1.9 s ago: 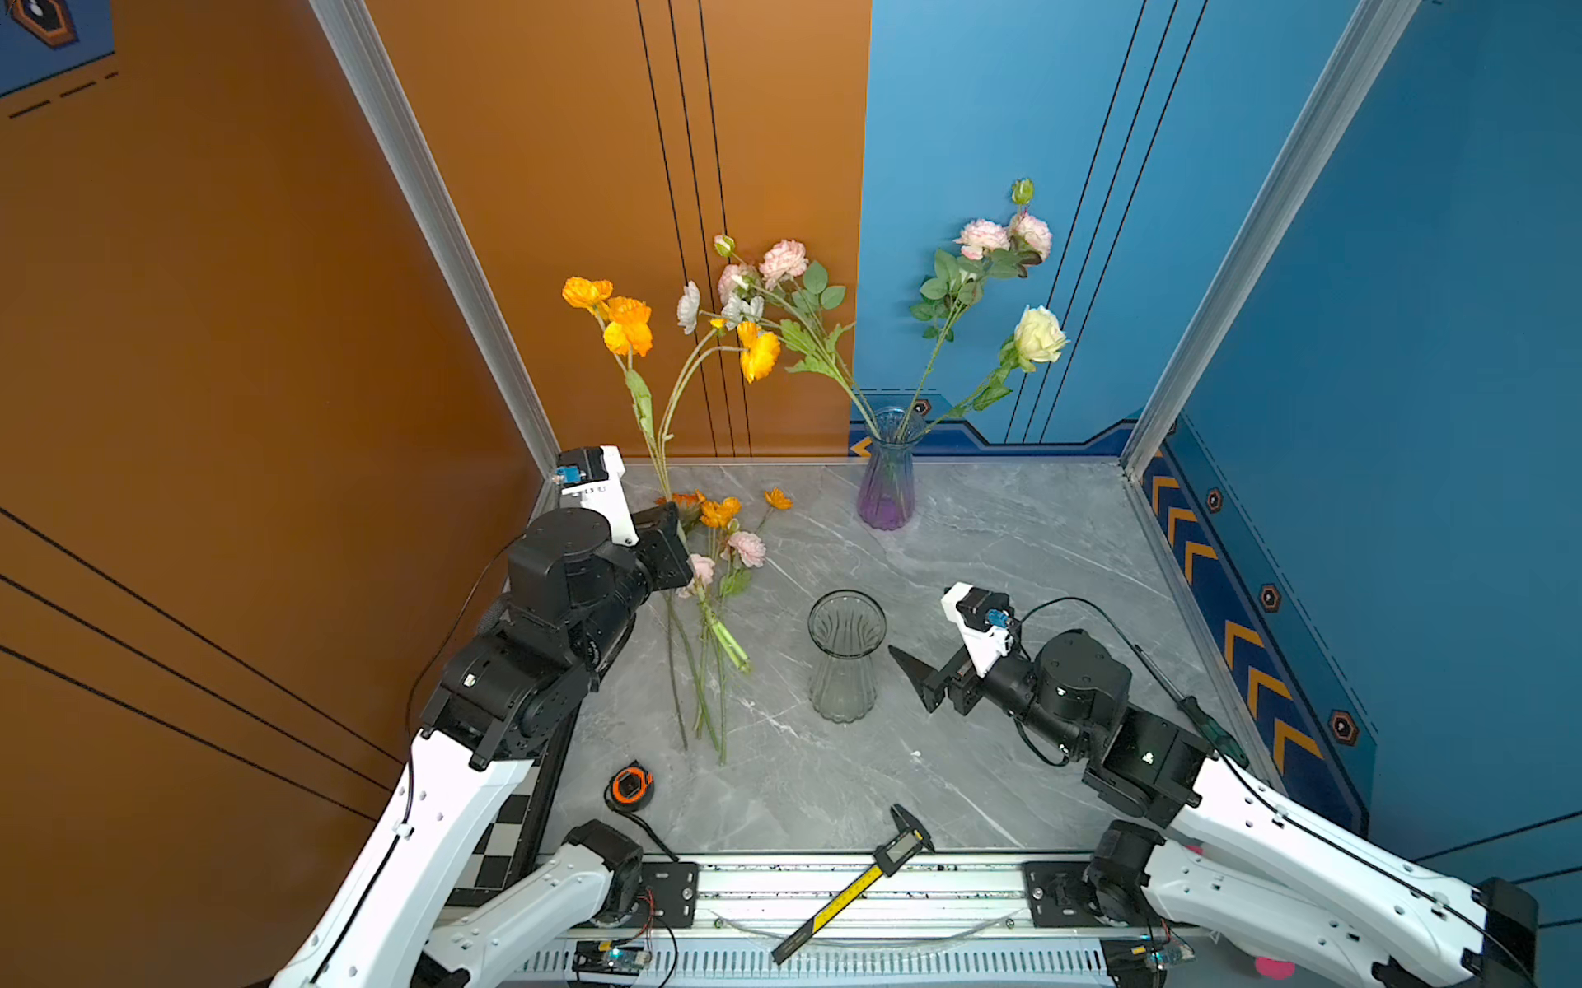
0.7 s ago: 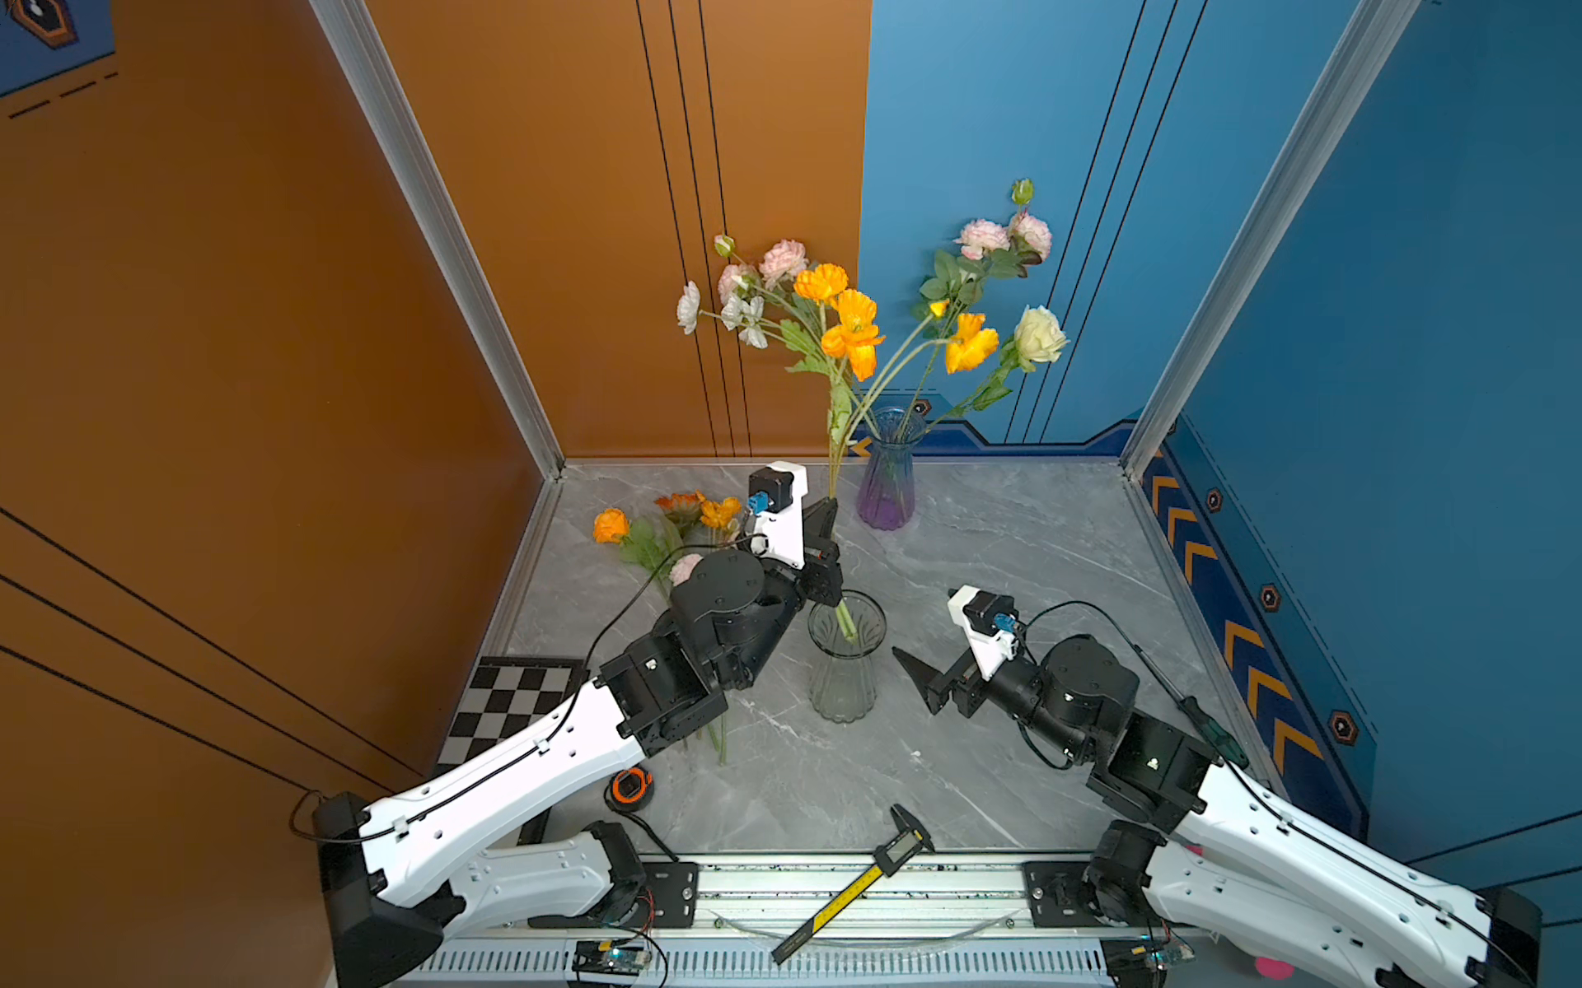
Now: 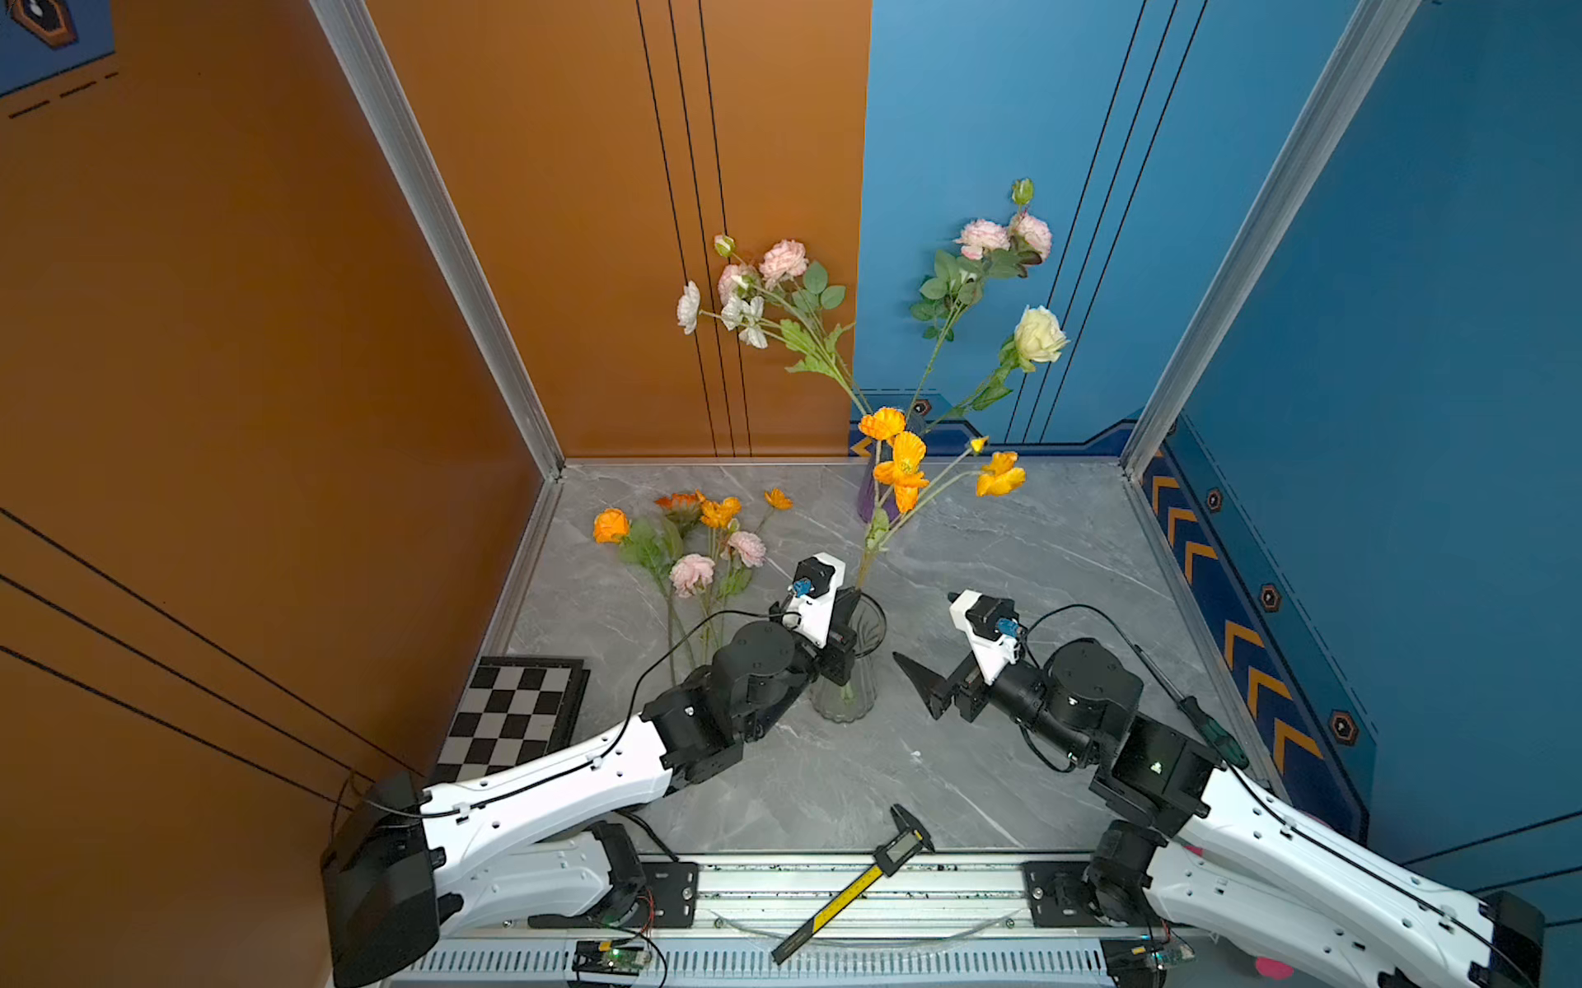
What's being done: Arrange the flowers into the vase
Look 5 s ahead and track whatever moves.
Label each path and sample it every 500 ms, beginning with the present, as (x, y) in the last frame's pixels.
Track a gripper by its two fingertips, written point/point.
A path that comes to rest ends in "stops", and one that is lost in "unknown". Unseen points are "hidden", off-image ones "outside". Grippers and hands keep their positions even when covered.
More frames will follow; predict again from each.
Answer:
yellow-orange poppy sprig: (900, 519) (889, 537) (878, 543) stops
pink peony sprig: (714, 617) (714, 617) (714, 617) (714, 617) (714, 617) (714, 617) (714, 617) (707, 613) (705, 584) (712, 516) (831, 405)
robot's left gripper: (856, 592)/(859, 594) (843, 601)/(854, 607) (825, 595)/(850, 608) (697, 587)/(716, 584) (708, 672)/(722, 668) (719, 663)/(731, 660) (715, 663)/(726, 660) (719, 662)/(721, 662) (717, 633)/(719, 632) (719, 573)/(722, 572) (825, 504)/(827, 505)
robot's right gripper: (896, 654)/(948, 598) (895, 655)/(946, 599) (895, 654)/(946, 598) (886, 670)/(932, 608) (869, 698)/(906, 629) stops

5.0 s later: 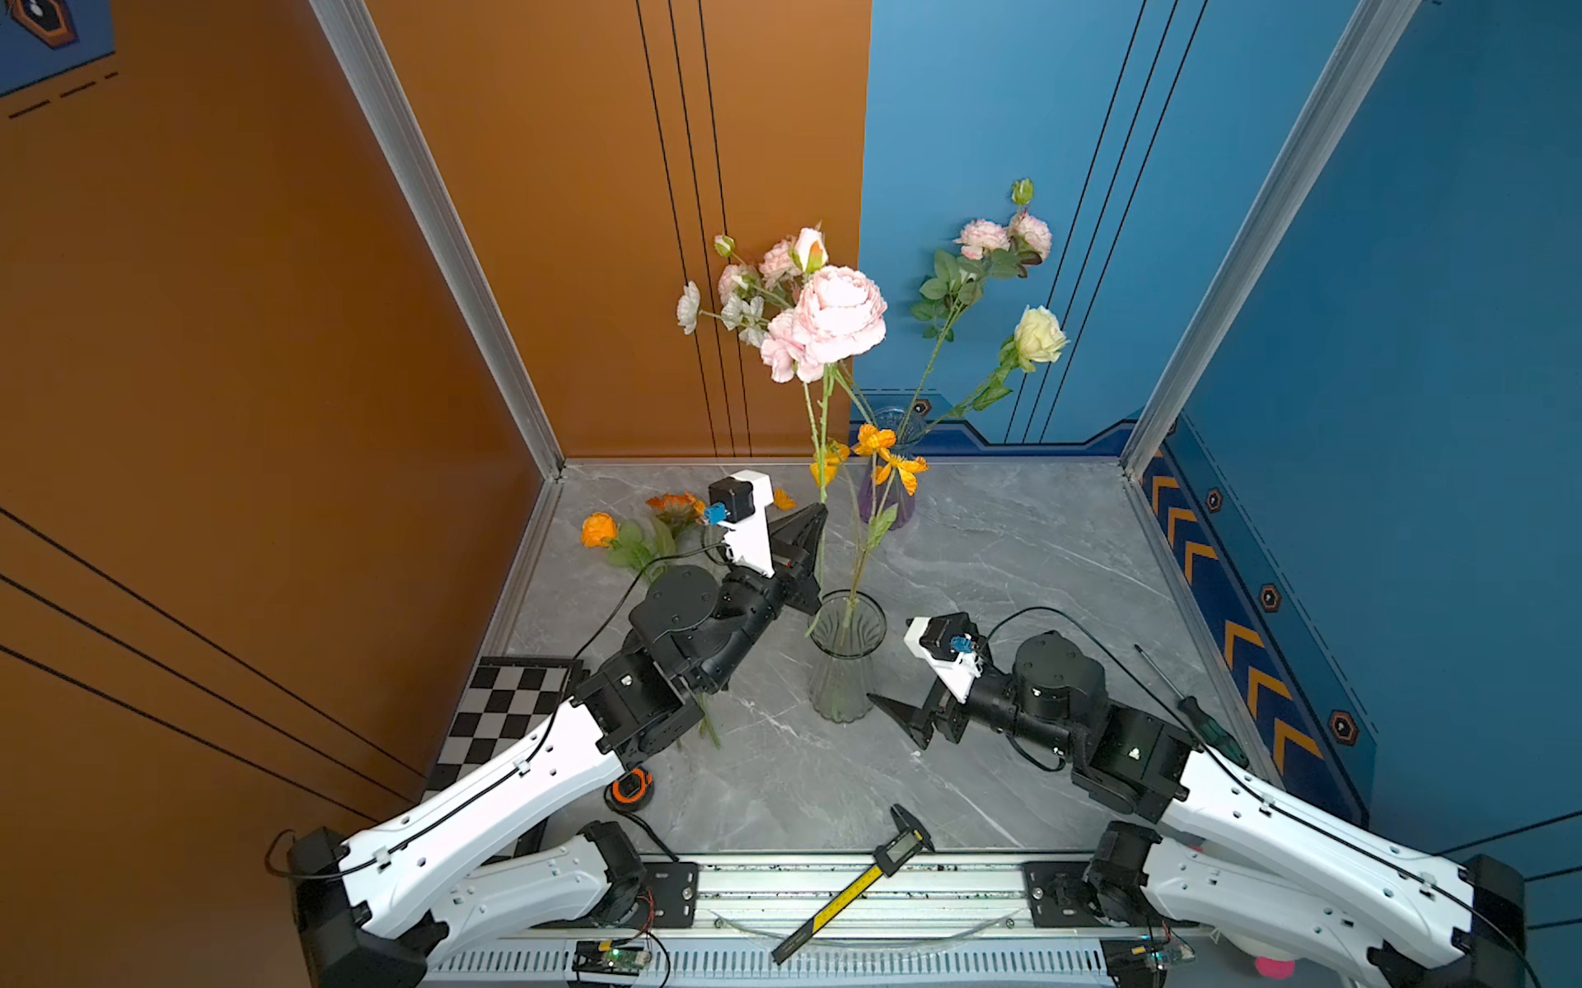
pink peony sprig: (823, 403) (942, 445) (932, 519) (920, 571) (907, 580) stops
orange sunflower: (667, 598) (667, 598) (667, 598) (667, 598) (667, 598) (667, 598) (667, 598) (667, 598) (665, 598) (657, 553) (691, 479)
robot's left gripper: (819, 507)/(822, 508) (898, 529)/(901, 531) (889, 584)/(891, 586) (879, 610)/(880, 611) (854, 598)/(869, 619) (681, 582)/(712, 579) (652, 650)/(674, 644) (653, 635)/(666, 631) (662, 635)/(664, 634) (653, 612)/(655, 612) (676, 570)/(678, 570)
robot's right gripper: (870, 695)/(906, 625) (871, 693)/(908, 624) (871, 693)/(908, 624) (871, 693)/(908, 624) (870, 697)/(906, 626) (854, 746)/(872, 665) (847, 783)/(852, 696) (847, 783)/(851, 697) (847, 783)/(851, 697) (853, 742)/(877, 664) (894, 708)/(941, 650)

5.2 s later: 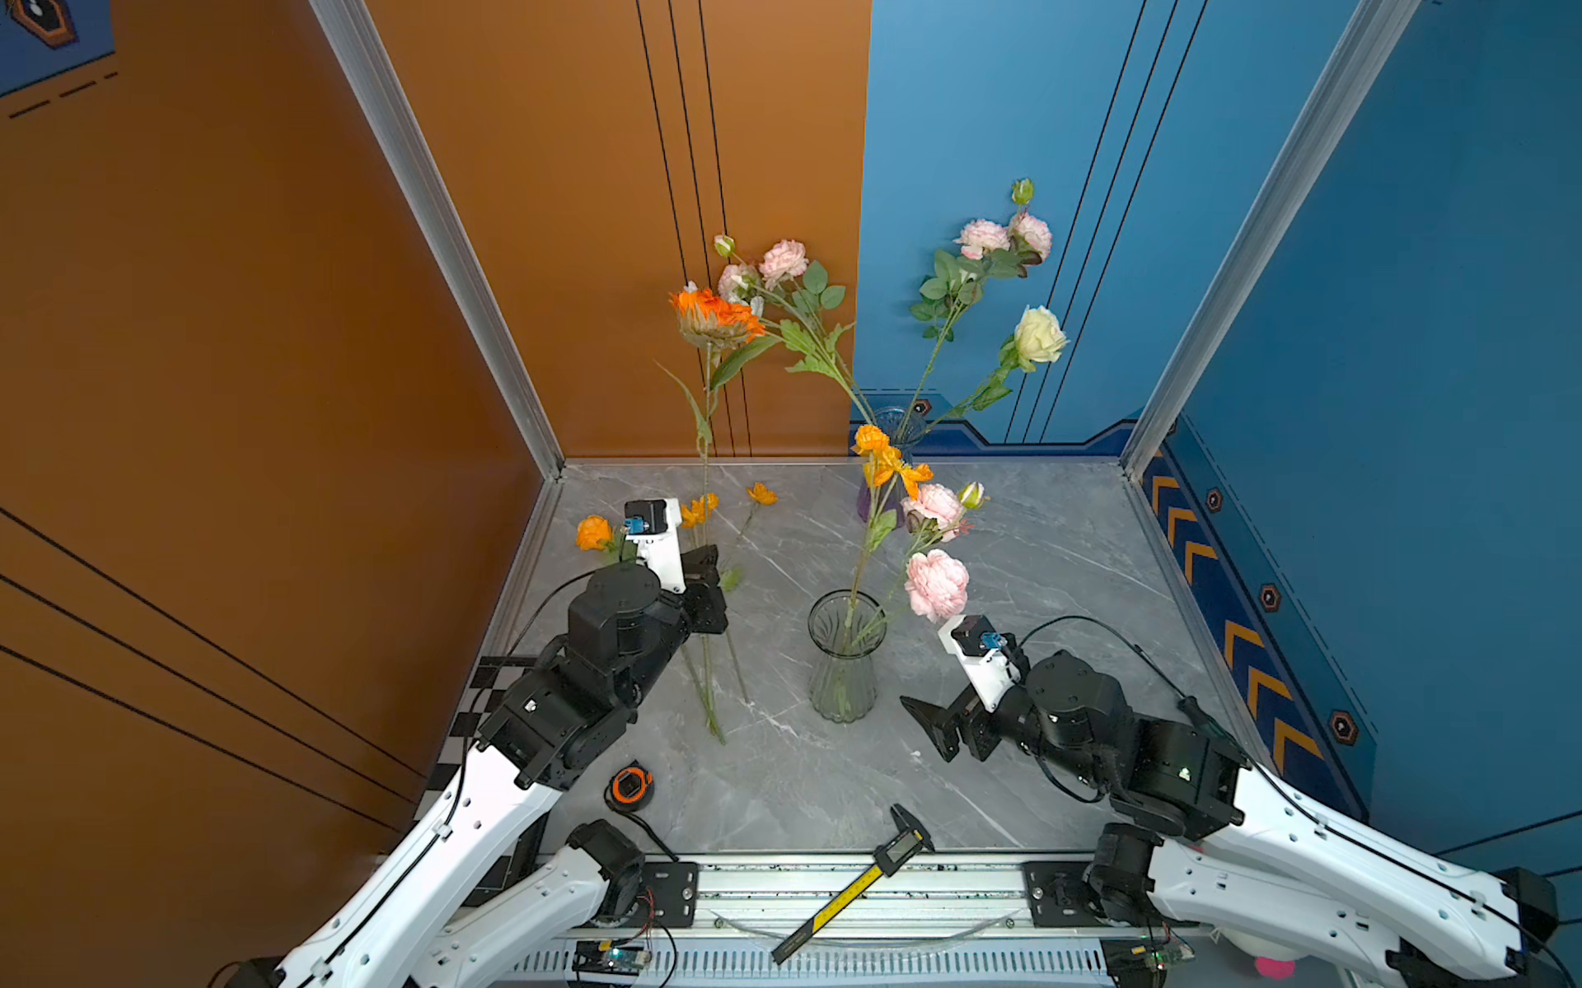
orange sunflower: (717, 445) (813, 390) (845, 452) (853, 494) (848, 524) (842, 539) stops
robot's left gripper: (712, 550)/(715, 551) (816, 516)/(819, 517) (837, 544)/(840, 545) (838, 582)/(840, 583) (831, 596)/(840, 599) (806, 594)/(831, 601) (677, 564)/(717, 560) (650, 642)/(671, 631) (661, 615)/(675, 608) (664, 612)/(668, 610) (657, 591)/(658, 590)
robot's right gripper: (903, 700)/(954, 646) (907, 696)/(960, 643) (912, 692)/(965, 638) (912, 690)/(965, 637) (910, 691)/(964, 638) (910, 692)/(963, 639) (905, 703)/(955, 647) (875, 743)/(917, 675) (857, 750)/(898, 679) stops

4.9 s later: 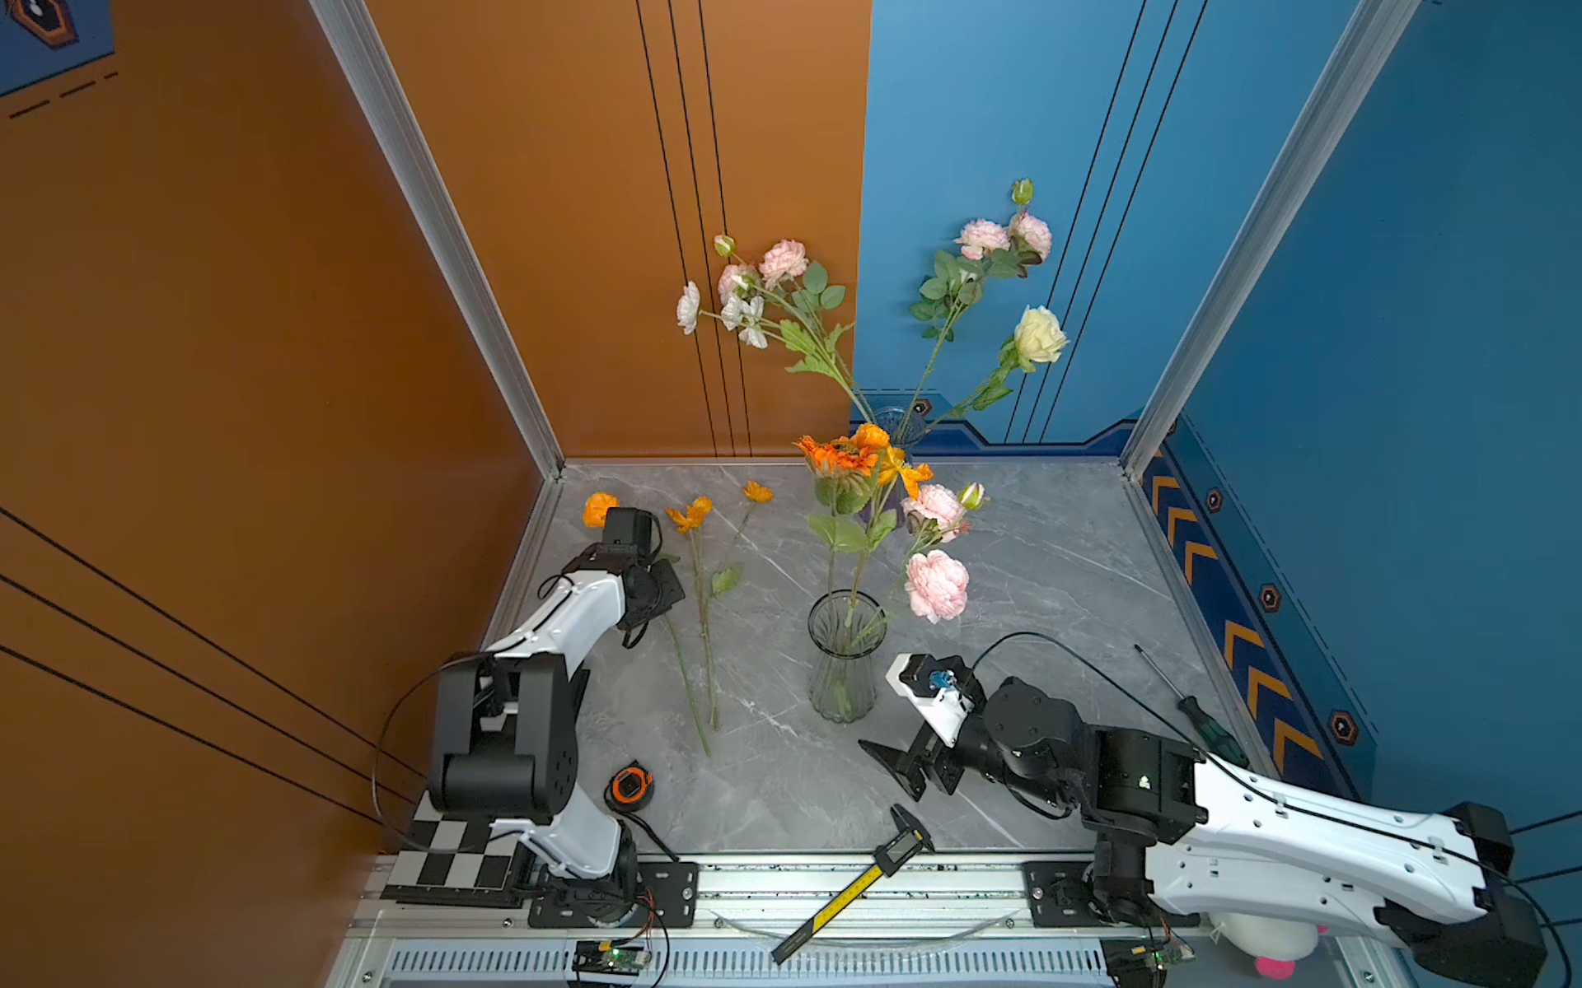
orange sunflower: (840, 541) (840, 541) (840, 541) (841, 541) (842, 541) (844, 541) (845, 541) (822, 538) (781, 546) stops
yellow rose: (650, 598) (649, 524) (699, 481) (740, 450) (750, 451) (769, 465) (802, 507) (844, 580) (896, 659) (910, 686) (912, 685)
robot's left gripper: (661, 601)/(663, 600) (663, 541)/(665, 540) (748, 524)/(751, 525) (819, 519)/(822, 521) (836, 502)/(838, 504) (836, 507)/(838, 509) (847, 564)/(848, 567) (860, 624)/(861, 627) (869, 651)/(874, 677) (842, 614)/(861, 675) (751, 610)/(791, 654)
robot's right gripper: (862, 743)/(904, 673) (882, 712)/(928, 649) (912, 697)/(962, 640) (910, 698)/(959, 642) (914, 692)/(963, 638) (916, 694)/(965, 640) (904, 699)/(952, 646) (887, 695)/(933, 642) (907, 691)/(955, 638) (932, 699)/(983, 650) (935, 715)/(984, 668)

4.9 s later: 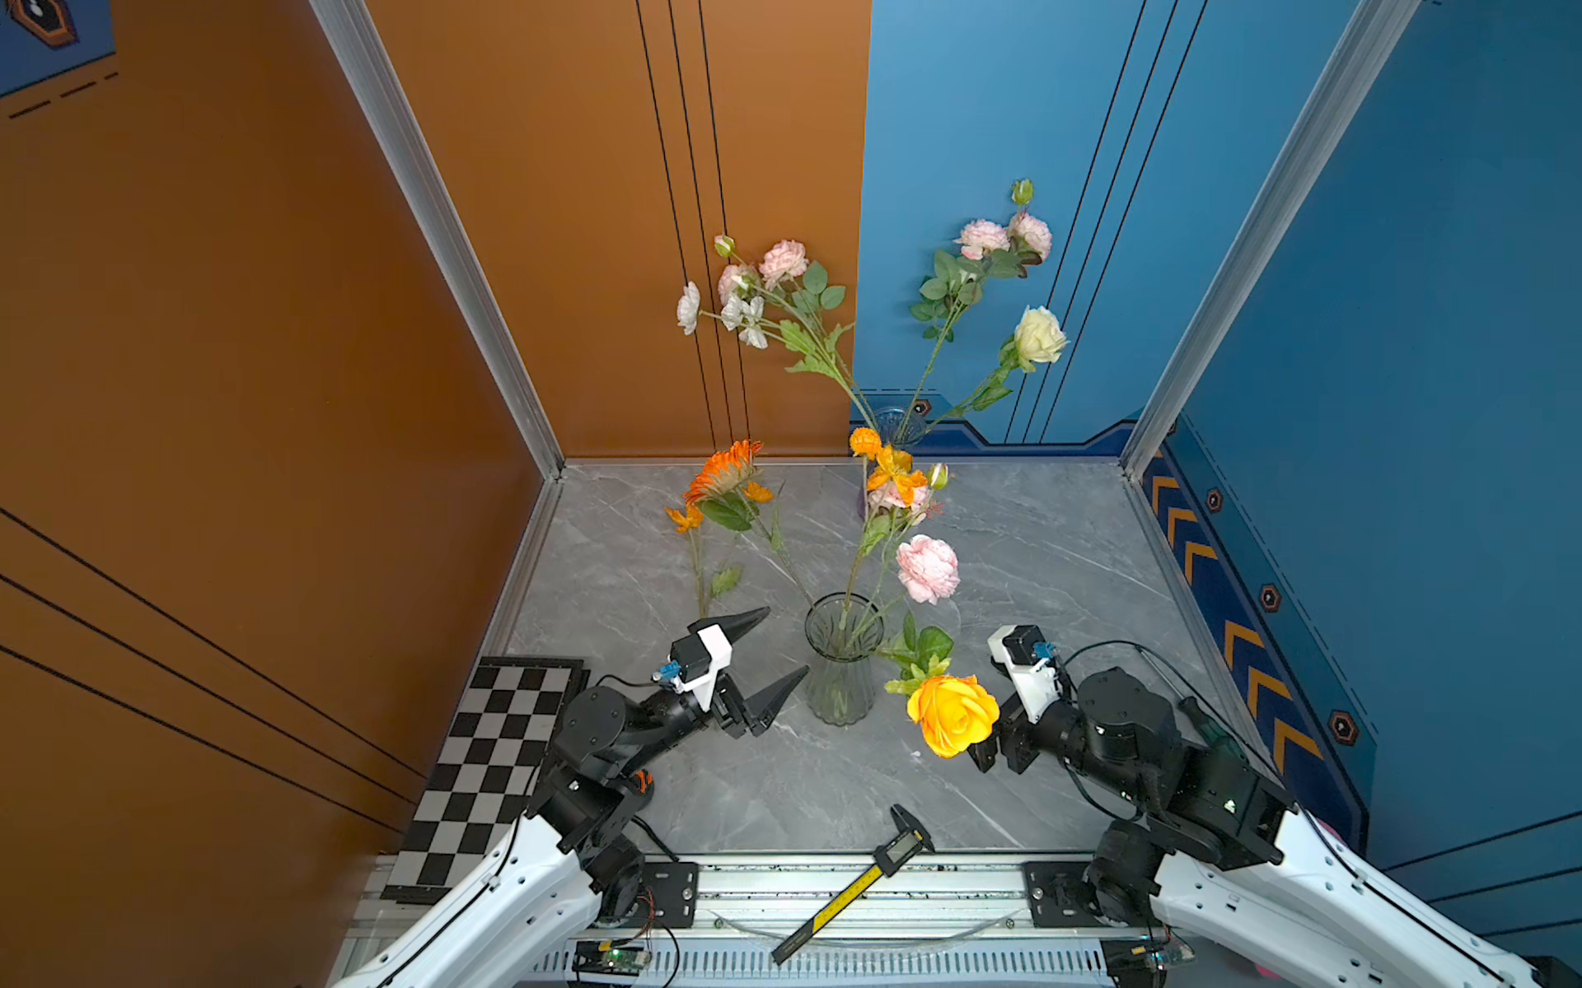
orange poppy sprig with bud: (712, 588) (712, 588) (712, 588) (712, 588) (712, 588) (704, 590) (660, 602) (605, 540) (633, 456) (787, 459) (819, 472)
robot's left gripper: (771, 611)/(808, 665) (652, 622)/(697, 614) (678, 629)/(709, 616) (690, 620)/(716, 613) (696, 613)/(715, 609) (700, 611)/(702, 611) (673, 632)/(674, 632) (626, 611)/(627, 610) (672, 554)/(674, 554) (799, 545)/(801, 547) (846, 532)/(848, 534)
robot's right gripper: (939, 709)/(990, 663) (916, 737)/(962, 689) (899, 732)/(945, 685) stops

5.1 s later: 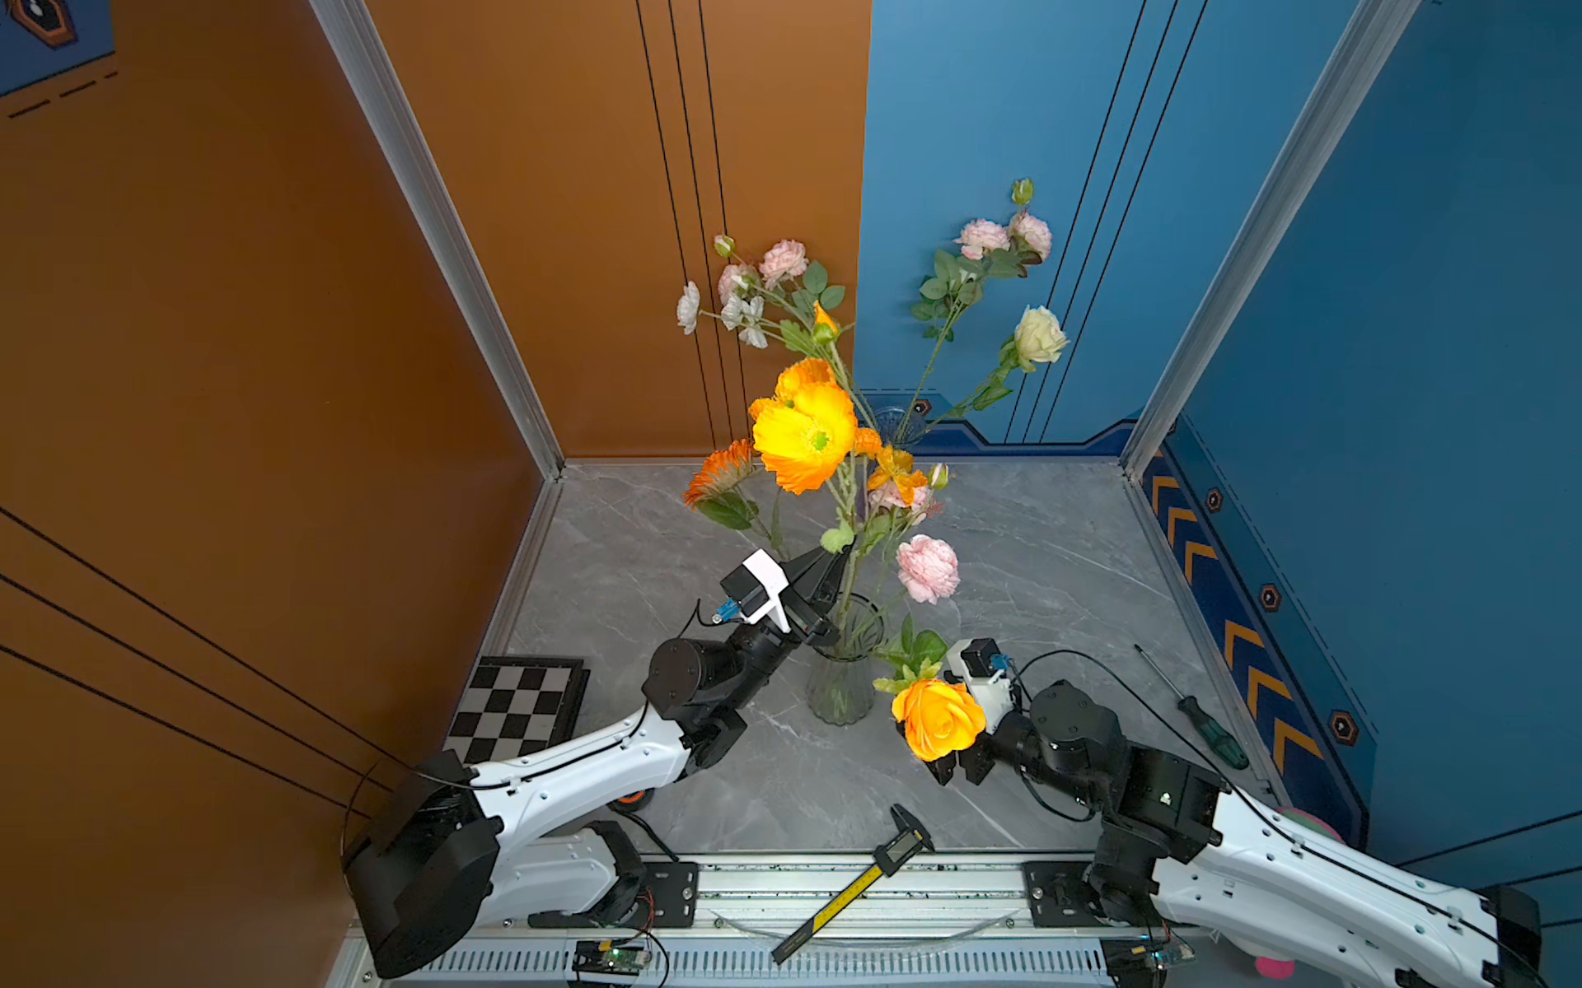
orange poppy sprig with bud: (818, 474) (821, 489) (835, 509) (841, 525) (825, 558) (793, 612) (783, 668) (806, 693) (836, 701) (839, 696) (868, 684)
robot's left gripper: (851, 533)/(853, 535) (848, 550)/(850, 552) (855, 557)/(856, 559) (842, 588)/(844, 590) (836, 605)/(838, 607) (823, 623)/(833, 631) (794, 636)/(822, 661) (784, 650)/(826, 689) (775, 668)/(823, 713) (794, 629)/(845, 672) (835, 600)/(877, 648)

